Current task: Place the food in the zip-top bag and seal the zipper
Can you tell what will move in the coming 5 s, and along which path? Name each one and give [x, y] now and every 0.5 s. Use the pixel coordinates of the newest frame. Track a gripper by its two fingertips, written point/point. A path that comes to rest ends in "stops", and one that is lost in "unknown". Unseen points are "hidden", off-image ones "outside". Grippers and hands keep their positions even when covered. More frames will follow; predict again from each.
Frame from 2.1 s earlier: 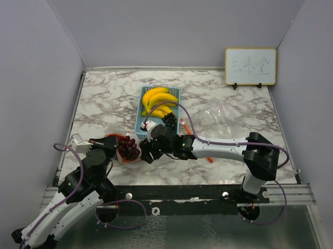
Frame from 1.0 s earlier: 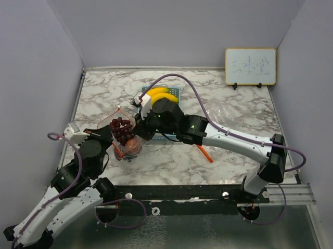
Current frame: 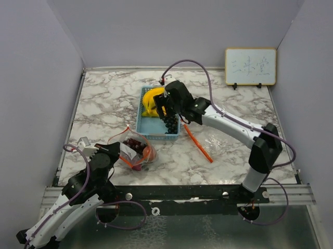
clear zip bag with orange zipper: [135, 148] [135, 148] [135, 148] [135, 148] [136, 148] [137, 148] [137, 148] [137, 148] [138, 148] [142, 149] [163, 148]
red grape bunch: [135, 146] [135, 145] [135, 145] [136, 145] [137, 145] [137, 146] [137, 146] [137, 146] [138, 147] [141, 147] [156, 147]
black grape bunch: [170, 122] [171, 123] [172, 123] [170, 119] [157, 126] [144, 139] [140, 142] [137, 143] [139, 143] [145, 148] [168, 151]
round orange-red peach: [149, 153] [149, 153] [149, 153] [149, 153] [150, 152] [150, 152] [150, 152] [150, 151] [152, 150] [153, 151] [172, 140]
robot's left gripper: [118, 143]/[118, 142] [119, 140]/[119, 140] [119, 140]/[119, 140] [119, 140]/[119, 140] [123, 138]/[123, 138] [123, 138]/[123, 138] [123, 138]/[123, 138] [124, 136]/[124, 136] [125, 135]/[125, 134] [114, 128]/[126, 125] [133, 124]/[148, 138]
robot's right gripper: [157, 112]/[170, 106] [158, 122]/[172, 114] [167, 116]/[169, 115] [164, 105]/[165, 104] [146, 112]/[147, 110] [131, 125]/[131, 123] [128, 141]/[133, 129] [125, 120]/[138, 114] [131, 124]/[134, 123] [134, 122]/[136, 120] [140, 131]/[140, 127]

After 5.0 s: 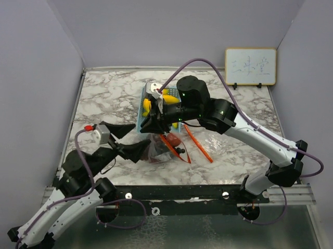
clear zip bag with orange zipper: [164, 148] [162, 168] [161, 175] [161, 175] [160, 175] [160, 176] [161, 177] [161, 176] [161, 175] [160, 169] [158, 166]
red grape bunch: [157, 147] [156, 160] [155, 165] [155, 165] [153, 167] [151, 173] [151, 179] [151, 180] [152, 179] [151, 174] [149, 172]
black grape bunch: [169, 151] [169, 172] [169, 179] [169, 179] [165, 180] [161, 181] [164, 180] [164, 179] [163, 178] [161, 172] [160, 169]
round orange-red peach: [173, 140] [173, 159] [173, 165] hidden hidden hidden [168, 169] [168, 169] [170, 169] [169, 161] [167, 156]
robot's left gripper: [136, 124]/[150, 139] [153, 130]/[161, 148] [138, 134]/[145, 144] [139, 144]/[144, 155] [142, 144]/[146, 155] [148, 152]/[150, 160] [157, 150]/[158, 166] [163, 154]/[163, 171] [166, 162]/[166, 163] [166, 157]/[166, 157] [164, 154]/[164, 154]
robot's right gripper: [140, 131]/[140, 127] [145, 137]/[144, 130] [165, 161]/[168, 144] [160, 183]/[161, 166] [155, 184]/[159, 170] [158, 161]/[159, 159] [159, 165]/[159, 162] [158, 163]/[159, 161] [158, 157]/[158, 155] [158, 160]/[161, 143] [164, 158]/[168, 136]

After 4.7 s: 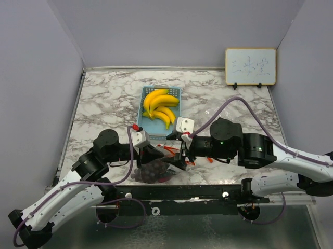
clear zip bag with orange zipper: [158, 165] [159, 167] [159, 167] [158, 167] [157, 167] [155, 167] [155, 166] [157, 167] [152, 160] [137, 145] [121, 142]
red grape bunch: [149, 172] [149, 173] [149, 173] [148, 172] [147, 172] [145, 171] [146, 171] [149, 171] [143, 164] [127, 149] [113, 149]
black grape bunch: [160, 169] [160, 169] [160, 169] [160, 169] [159, 169] [157, 168] [158, 168] [159, 168] [154, 162] [138, 149] [121, 144]
round orange-red peach: [166, 155] [167, 157] [168, 158] [169, 159] [167, 159] [165, 157] [165, 157] [167, 156] [162, 150] [147, 139] [134, 139]
robot's left gripper: [164, 155]/[164, 155] [163, 155]/[163, 155] [162, 155]/[162, 155] [162, 155]/[162, 155] [161, 155]/[161, 155] [154, 151]/[154, 151] [156, 147]/[158, 152] [159, 150]/[159, 150] [145, 137]/[145, 137] [112, 125]/[112, 125] [104, 121]/[104, 121]
robot's right gripper: [161, 159]/[165, 138] [159, 158]/[163, 136] [160, 145]/[161, 134] [157, 151]/[157, 144] [156, 148]/[156, 147] [157, 149]/[157, 147] [151, 148]/[151, 146] [155, 151]/[155, 149] [154, 144]/[154, 143] [161, 148]/[161, 146] [158, 148]/[168, 130]

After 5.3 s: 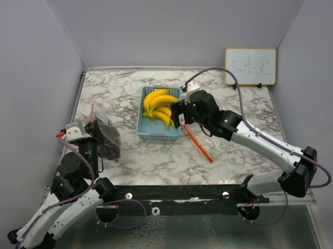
clear zip bag with orange zipper: [106, 135] [112, 138] [116, 139] stops
clear zip bag with orange zipper: [213, 129] [213, 129] [214, 129] [216, 130] [212, 134] [206, 142] [206, 142] [206, 140] [203, 137] [198, 134] [193, 128]
red grape bunch: [108, 147] [117, 150] [122, 151] stops
black grape bunch: [108, 136] [115, 136] [119, 134] stops
robot's left gripper: [93, 120]/[96, 120] [103, 115]/[124, 116] [113, 117]/[133, 120] [133, 120]/[148, 125] [161, 126]/[171, 131] [166, 123]/[173, 125] [146, 125]/[155, 124] [145, 126]/[154, 126] [154, 131]/[162, 132] [163, 134]/[170, 135] [168, 131]/[173, 132]
robot's right gripper: [170, 117]/[189, 108] [189, 131]/[207, 126] [197, 138]/[203, 136] [201, 124]/[202, 124] [198, 116]/[199, 116] [190, 127]/[201, 125] [175, 151]/[189, 147] [186, 150]/[187, 150] [184, 136]/[185, 136] [186, 132]/[187, 132] [186, 132]/[187, 132]

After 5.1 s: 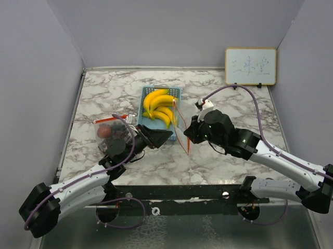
clear zip bag with orange zipper: [191, 127] [186, 126] [184, 124] [164, 112] [136, 105] [127, 108] [114, 103] [114, 104] [114, 106] [127, 107] [144, 107]
large yellow banana bunch: [159, 101] [159, 101] [159, 101] [159, 101] [159, 101] [159, 101] [159, 101] [158, 101] [162, 102] [174, 104] [181, 106]
pair of small yellow bananas: [162, 117] [162, 117] [162, 117] [162, 117] [162, 117] [162, 117] [162, 117] [163, 117] [166, 118] [178, 123] [189, 130]
blue plastic basket: [159, 113] [159, 113] [159, 113] [159, 113] [159, 113] [159, 113] [159, 113] [159, 113] [163, 114] [175, 117] [187, 119]
robot's left gripper: [167, 130]/[172, 131] [169, 130]/[176, 131] [175, 127]/[175, 127] [152, 106]/[153, 106] [125, 119]/[126, 119] [110, 112]/[110, 112] [97, 107]/[97, 107] [95, 109]/[95, 109] [98, 110]/[98, 110] [110, 107]/[110, 107] [132, 110]/[133, 110]
robot's right gripper: [184, 132]/[185, 131] [179, 133]/[180, 133] [181, 135]/[182, 135] [190, 116]/[191, 115] [154, 118]/[156, 117] [156, 112]/[168, 104] [148, 110]/[162, 106] [143, 112]/[154, 109] [149, 115]/[152, 114] [178, 125]/[182, 124] [177, 121]/[179, 118]

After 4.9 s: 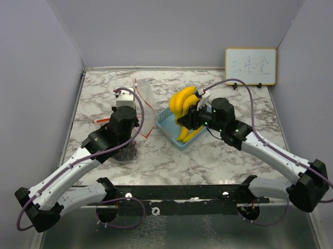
clear zip bag with orange zipper: [143, 107] [149, 107] [159, 105] [165, 105] [160, 101] [159, 101] [168, 108] [157, 115] [123, 128] [135, 132] [146, 137]
large yellow banana bunch: [183, 104] [176, 120] [175, 131] [170, 132] [165, 127] [162, 116] [166, 111] [155, 118] [122, 134] [135, 136] [148, 138]
robot's left gripper: [130, 109]/[131, 109] [135, 104]/[135, 104] [141, 104]/[141, 104] [149, 104]/[149, 104] [146, 103]/[146, 103] [148, 106]/[149, 106] [160, 113]/[160, 113] [148, 109]/[149, 109] [125, 103]/[125, 103] [133, 110]/[133, 110] [144, 116]/[144, 116]
robot's right gripper: [178, 120]/[181, 118] [184, 145]/[182, 139] [198, 161]/[194, 154] [189, 155]/[184, 149] [180, 148]/[177, 143] [170, 132]/[170, 129] [166, 120]/[169, 119] [171, 108]/[182, 99] [170, 110]/[187, 106] [173, 126]/[187, 123] [183, 125]/[188, 124]

